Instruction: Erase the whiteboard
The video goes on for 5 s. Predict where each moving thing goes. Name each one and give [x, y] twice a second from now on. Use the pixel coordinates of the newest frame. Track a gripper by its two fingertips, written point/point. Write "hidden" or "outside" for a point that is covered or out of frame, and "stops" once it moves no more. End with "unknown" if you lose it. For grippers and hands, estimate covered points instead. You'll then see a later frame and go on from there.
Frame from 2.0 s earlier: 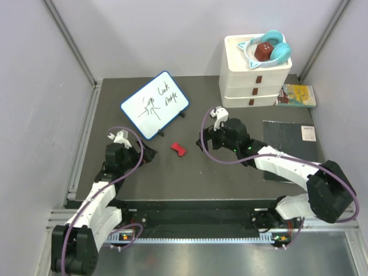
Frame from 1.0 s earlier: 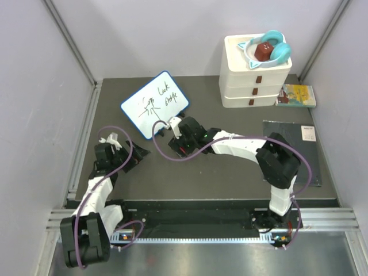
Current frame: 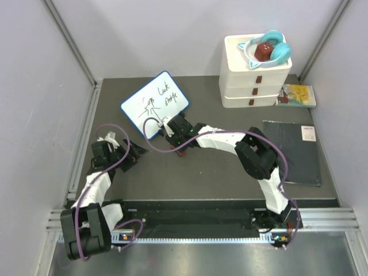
red eraser: [178, 150] [180, 148] [181, 134] [177, 128] [176, 125] [174, 117] [161, 109] [144, 110] [141, 108] [155, 107] [164, 111]
robot's left gripper: [137, 161]/[147, 150] [141, 155]/[148, 145] [143, 146]/[147, 140] [145, 139]/[147, 134] [147, 134]/[148, 130] [148, 130]/[149, 129] [149, 130]/[149, 129] [153, 131]/[154, 131] stops
robot's right gripper: [177, 149]/[179, 147] [179, 146]/[180, 146] [180, 132]/[181, 132] [176, 128]/[177, 127] [176, 123]/[177, 123] [175, 115]/[176, 115] [162, 108]/[162, 108] [145, 109]/[146, 109] [143, 107]/[144, 107] [157, 106]/[158, 106] [165, 112]/[165, 112]

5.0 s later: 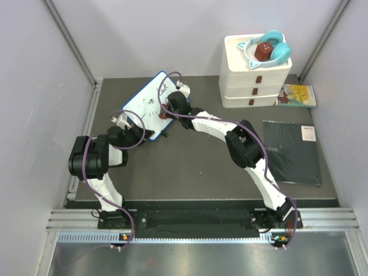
red eraser: [164, 112] [152, 120] [158, 122] [163, 119] [172, 109] [150, 111] [141, 111] [147, 110] [156, 108] [150, 107] [142, 108]
robot's right gripper: [164, 112]/[165, 112] [153, 120]/[154, 120] [161, 121]/[161, 122] [167, 117]/[167, 117] [173, 109]/[174, 109] [150, 110]/[151, 110] [140, 111]/[141, 111] [151, 111]/[152, 112] [157, 108]/[158, 108] [151, 107]/[152, 107] [140, 109]/[140, 109]

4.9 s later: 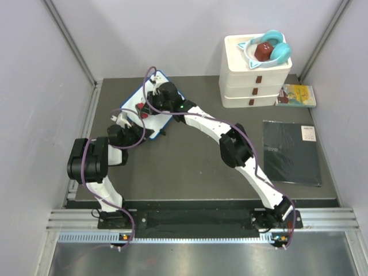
red eraser: [142, 110] [141, 100] [159, 92] [160, 92] [147, 96] [144, 95] [136, 99] [144, 95] [157, 89] [169, 96] [169, 100]
robot's right gripper: [142, 110]/[142, 110] [142, 99]/[143, 99] [159, 91]/[159, 91] [159, 92]/[159, 92] [140, 101]/[141, 101] [146, 93]/[147, 93] [135, 101]/[136, 100] [142, 95]/[143, 95] [160, 88]/[161, 88] [170, 96]/[170, 96] [171, 101]/[172, 101]

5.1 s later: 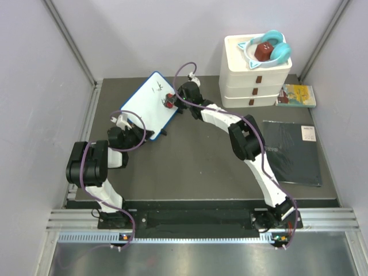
red eraser: [169, 101] [167, 101] [181, 98] [176, 96] [152, 85] [164, 82] [166, 82] [158, 82] [162, 81] [170, 81] [170, 83]
robot's right gripper: [169, 101]/[170, 101] [157, 102]/[158, 102] [182, 98]/[182, 99] [178, 96]/[178, 96] [153, 85]/[154, 85] [165, 82]/[166, 82] [167, 82]/[167, 82] [153, 84]/[153, 84] [168, 81]/[169, 82] [171, 81]/[172, 82] [170, 84]/[170, 84]

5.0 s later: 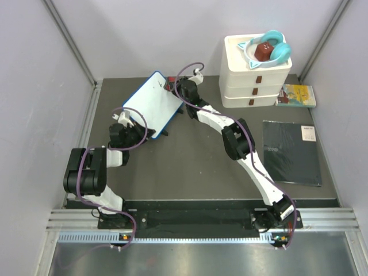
red eraser: [170, 83] [162, 77] [161, 80] [165, 79] [160, 80] [154, 81] [163, 80] [169, 79] [165, 78] [163, 75] [162, 75]
robot's right gripper: [170, 84]/[170, 84] [162, 76]/[162, 76] [163, 80]/[163, 80] [167, 79]/[167, 79] [160, 80]/[161, 80] [150, 82]/[151, 83] [161, 80]/[161, 80] [171, 78]/[171, 79] [166, 78]/[166, 79] [164, 74]/[165, 74] [163, 74]/[164, 75]

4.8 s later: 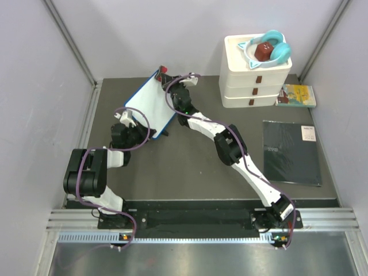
red eraser: [161, 74] [163, 77] [164, 82] [163, 76] [162, 74] [161, 78] [156, 81] [161, 81] [161, 79] [159, 78] [157, 80]
robot's left gripper: [155, 132]/[156, 132] [155, 132]/[156, 132] [156, 132]/[156, 132] [157, 131]/[158, 131] [157, 133]/[158, 133] [157, 137]/[158, 136] [158, 137]/[159, 136] stops
robot's right gripper: [162, 74]/[163, 74] [164, 77]/[165, 78] [166, 84]/[166, 84] [165, 82]/[166, 82] [163, 74]/[164, 75] [164, 80]/[164, 80] [157, 82]/[158, 82] [162, 81]/[162, 81] [167, 83]/[168, 83] [158, 80]/[159, 80] [160, 81]/[160, 81]

